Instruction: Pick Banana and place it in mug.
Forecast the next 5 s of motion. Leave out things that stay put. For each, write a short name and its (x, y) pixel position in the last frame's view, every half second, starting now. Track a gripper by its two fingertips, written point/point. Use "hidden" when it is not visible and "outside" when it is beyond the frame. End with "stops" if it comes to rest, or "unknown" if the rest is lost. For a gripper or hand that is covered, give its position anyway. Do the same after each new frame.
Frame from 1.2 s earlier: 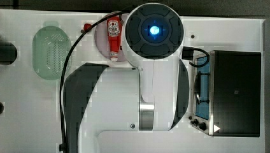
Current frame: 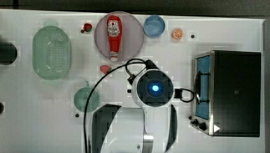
yellow peeled banana: hidden (138, 86) (138, 86) (139, 86) (140, 86) (140, 86) (142, 89) (130, 92) (99, 92) (83, 93) (78, 93)
gripper: (151, 103)/(136, 86) (150, 108)/(134, 96) (158, 95)/(141, 88) (152, 100)/(136, 95) (149, 96)/(139, 93) (148, 94)/(141, 92) (148, 96)/(140, 94) (146, 97)/(136, 94) (104, 101)/(93, 97) (74, 112)/(65, 108) (80, 107)/(71, 102)

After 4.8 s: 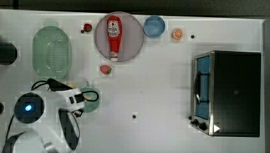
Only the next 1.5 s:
gripper: (76, 107)/(68, 103) (90, 109)/(76, 100) (89, 104)/(71, 92) (96, 101)/(75, 85)

